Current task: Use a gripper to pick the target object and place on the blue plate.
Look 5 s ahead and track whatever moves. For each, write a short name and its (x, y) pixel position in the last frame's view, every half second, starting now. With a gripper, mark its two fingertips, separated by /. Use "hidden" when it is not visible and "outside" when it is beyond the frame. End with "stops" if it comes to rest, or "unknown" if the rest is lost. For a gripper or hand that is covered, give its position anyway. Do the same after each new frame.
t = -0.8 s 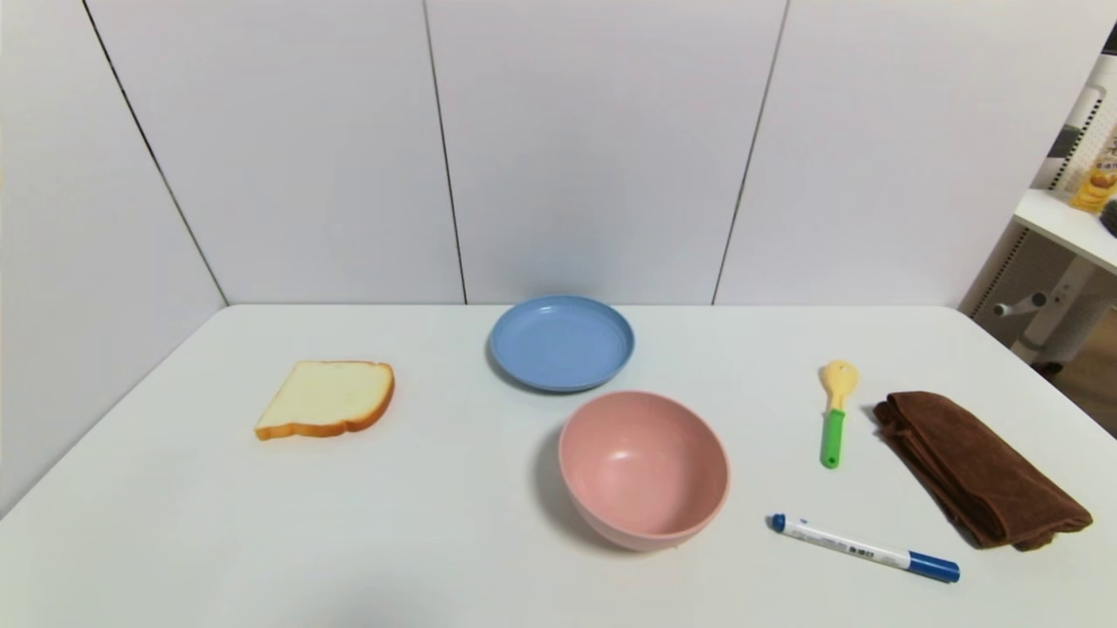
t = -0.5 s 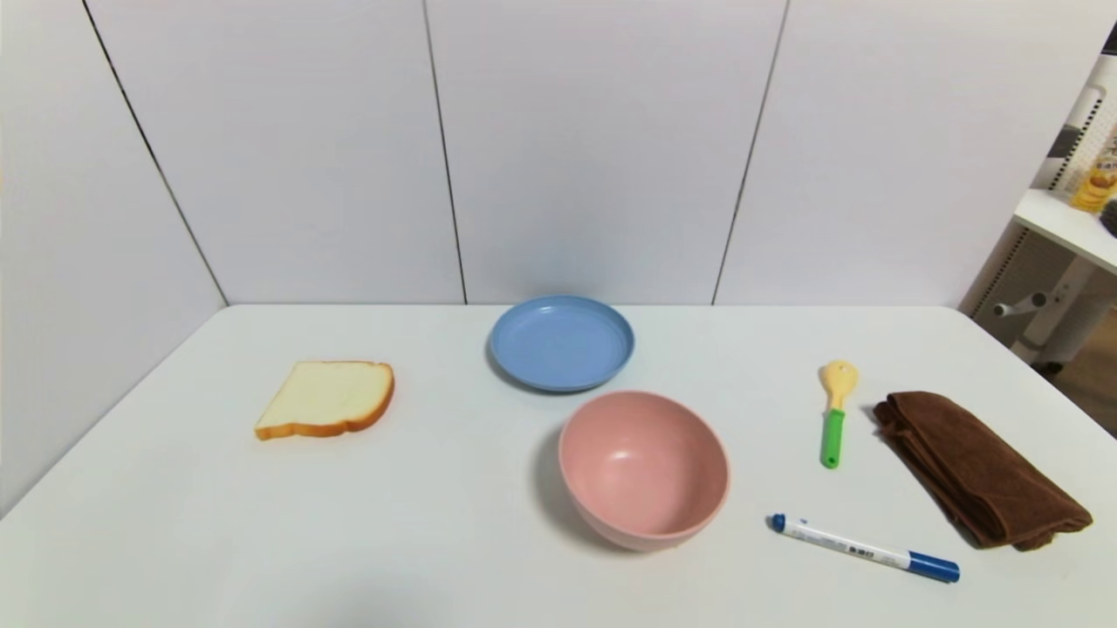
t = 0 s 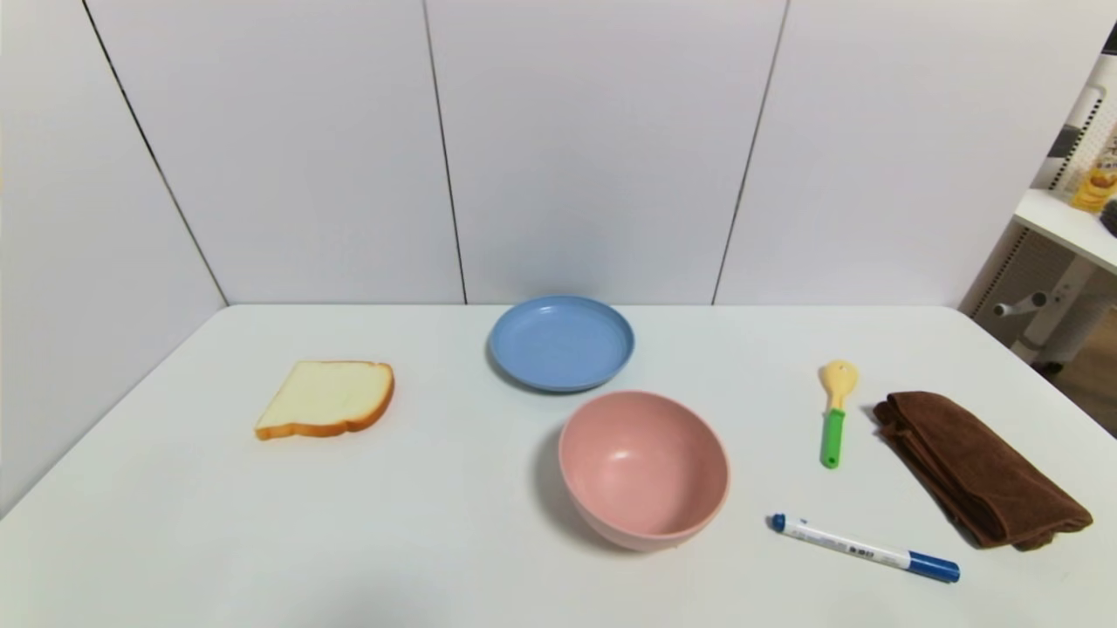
black robot gripper: outside outside (860, 161)/(866, 164) (799, 264)/(803, 269) (780, 343)/(860, 363) (782, 366)/(877, 400) (785, 382)/(879, 417) (787, 391)/(882, 423) (790, 395)/(886, 429) (793, 397)/(889, 432) (813, 405)/(875, 429)

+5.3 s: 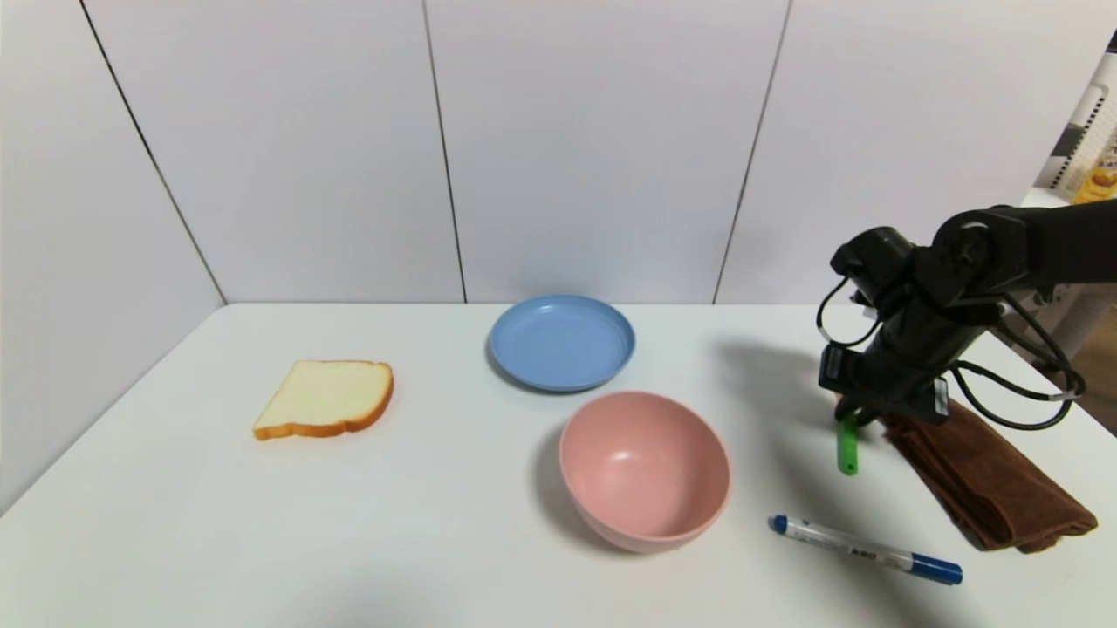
wooden spoon with green handle: (846, 417) (848, 409) (811, 353) (700, 294) (574, 294) (570, 314) (566, 333) stops
black robot gripper: (836, 415)/(857, 424) (837, 408)/(857, 416) (799, 353)/(817, 362) (690, 297)/(705, 306) (564, 298)/(576, 309) (555, 295)/(574, 310) (545, 292)/(573, 310) (574, 166)/(578, 171) (824, 62)/(829, 68) outside outside

